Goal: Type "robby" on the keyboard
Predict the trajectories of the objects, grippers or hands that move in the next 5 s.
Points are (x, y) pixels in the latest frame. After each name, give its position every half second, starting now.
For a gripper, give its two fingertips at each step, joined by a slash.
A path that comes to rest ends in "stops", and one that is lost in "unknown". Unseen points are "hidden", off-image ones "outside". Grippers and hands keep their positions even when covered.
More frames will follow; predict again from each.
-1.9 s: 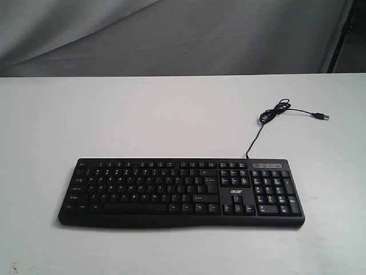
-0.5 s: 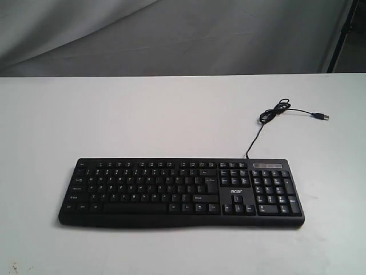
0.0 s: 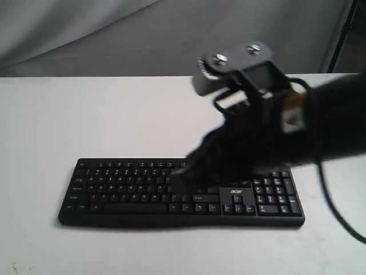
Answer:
robot's right gripper: (196, 166)/(196, 166) (109, 158)/(109, 158) (113, 170)/(113, 170) (118, 172)/(118, 172) (118, 174)/(118, 174) (115, 177)/(115, 177) (116, 179)/(116, 179) (154, 164)/(154, 164) (167, 175)/(167, 175) (168, 180)/(168, 180) (149, 170)/(149, 170)

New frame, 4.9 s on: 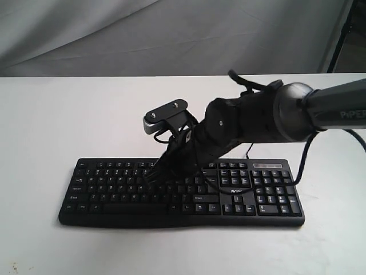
robot's right gripper: (163, 174)/(163, 174) (130, 190)/(130, 190) (131, 193)/(131, 193) (132, 196)/(132, 196) (131, 197)/(131, 197) (125, 163)/(125, 163) (132, 174)/(132, 174) (136, 176)/(136, 176) (137, 175)/(137, 175) (196, 159)/(196, 159) (251, 139)/(251, 139)

